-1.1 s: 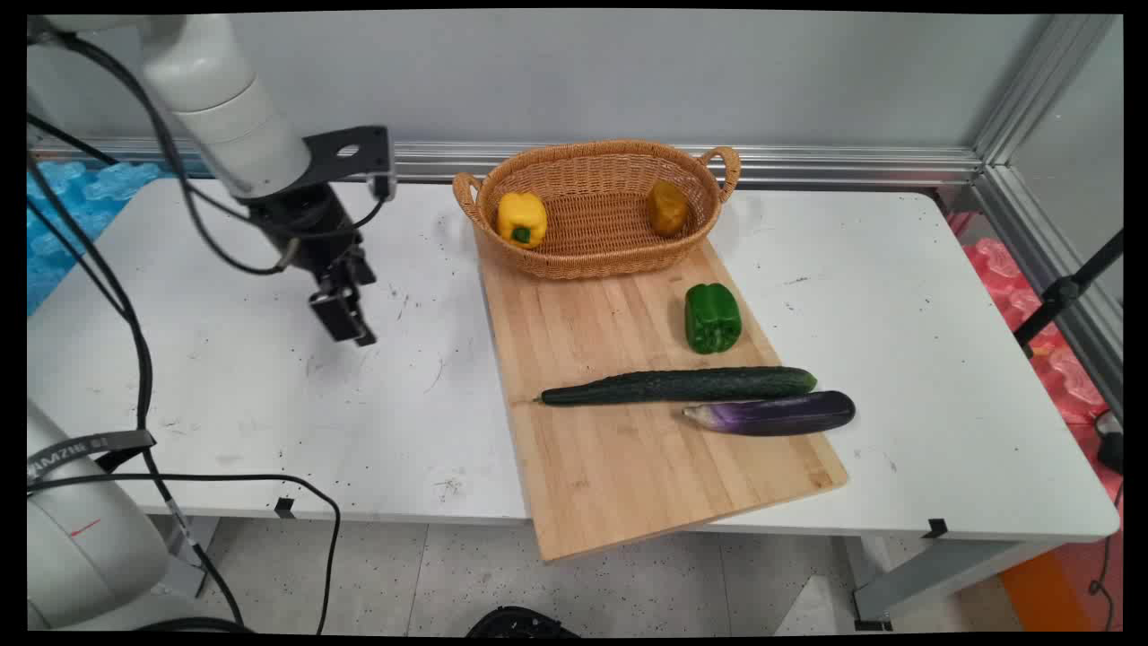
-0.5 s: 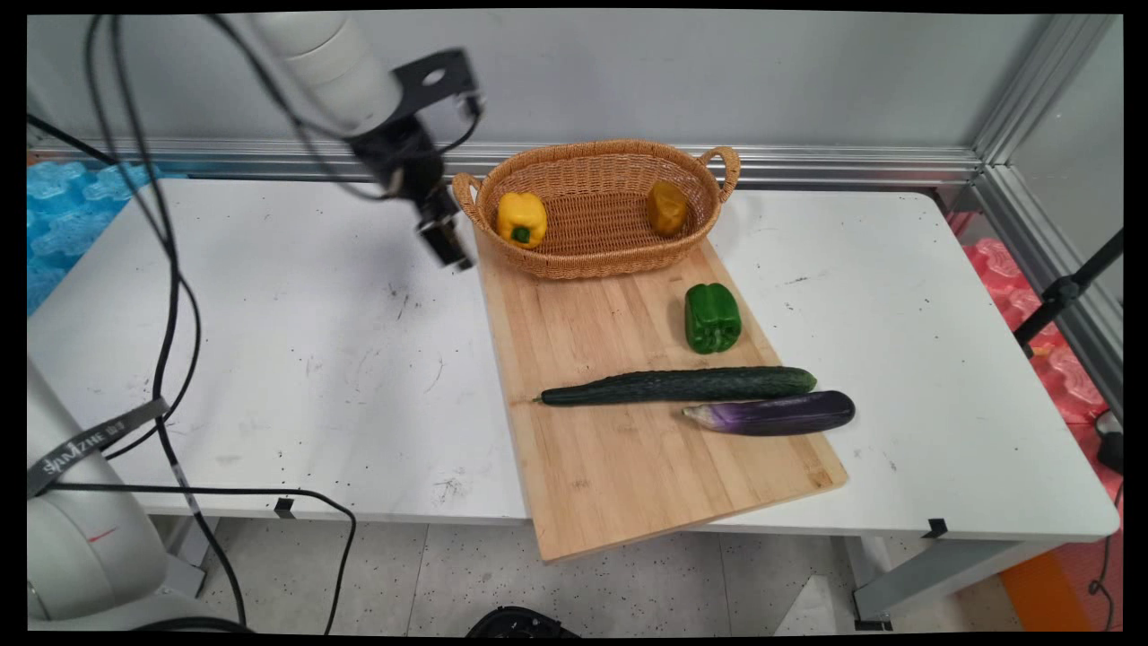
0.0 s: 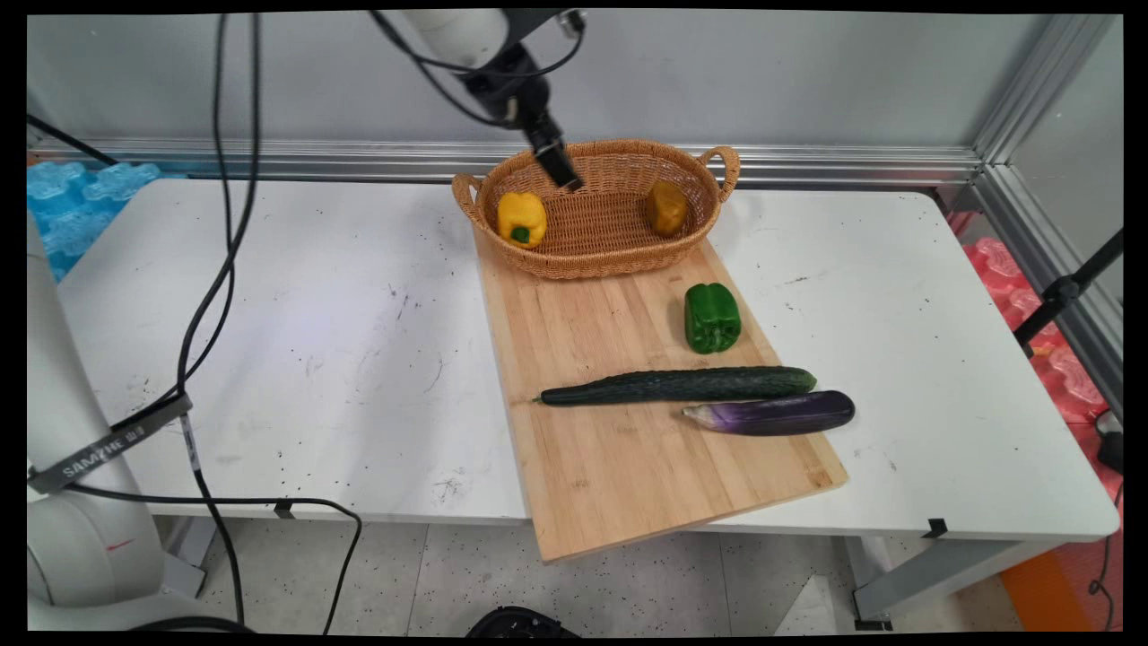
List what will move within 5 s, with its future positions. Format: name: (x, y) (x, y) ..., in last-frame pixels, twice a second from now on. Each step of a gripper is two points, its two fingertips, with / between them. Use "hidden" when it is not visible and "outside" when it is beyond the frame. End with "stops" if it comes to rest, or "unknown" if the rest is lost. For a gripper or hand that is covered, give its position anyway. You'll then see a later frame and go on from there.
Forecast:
brown potato: (667, 208) (667, 208) (667, 208) (667, 208) (667, 208) (667, 208) (666, 209) (665, 209) (663, 201) (663, 186) (662, 184)
black robot gripper: (574, 188)/(556, 144) (623, 182)/(606, 135) (655, 187)/(642, 142) (666, 199)/(653, 155) (673, 210)/(660, 167) (678, 218)/(664, 177) (680, 223)/(666, 190) (679, 225)/(667, 198) (676, 218)/(665, 191) (678, 206)/(667, 179) (682, 204)/(669, 175)

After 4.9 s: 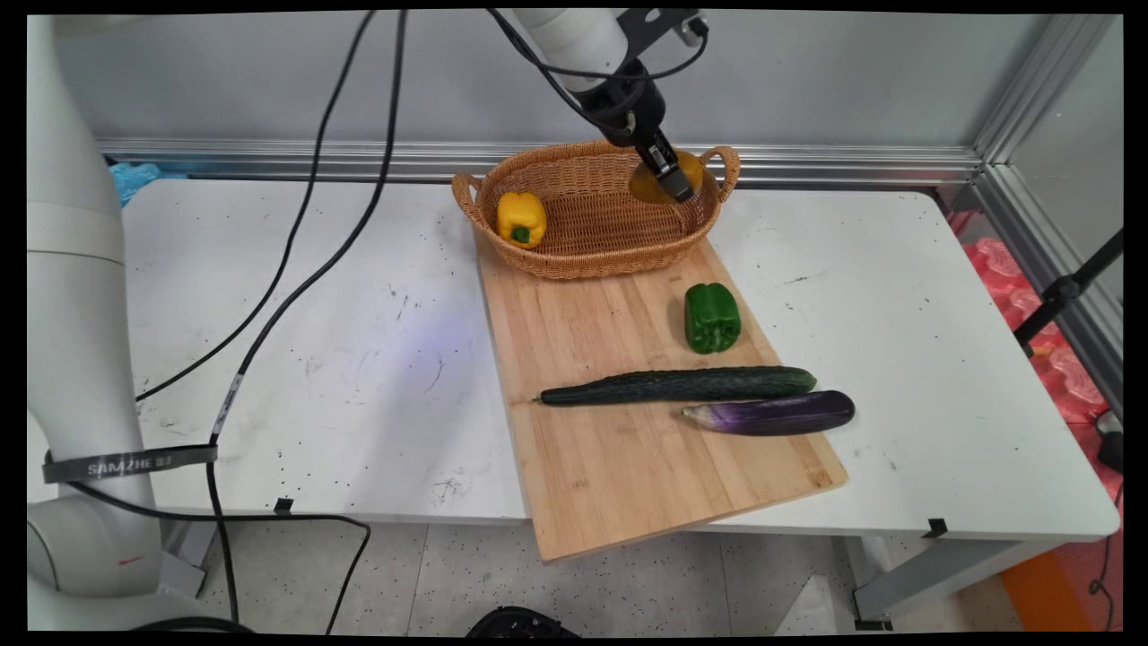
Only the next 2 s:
brown potato: (665, 178) (642, 223) (611, 271) (599, 297) (598, 307)
black robot gripper: (685, 197)/(673, 169) (658, 245)/(647, 212) (628, 294)/(618, 261) (614, 320)/(605, 286) (612, 330)/(603, 296)

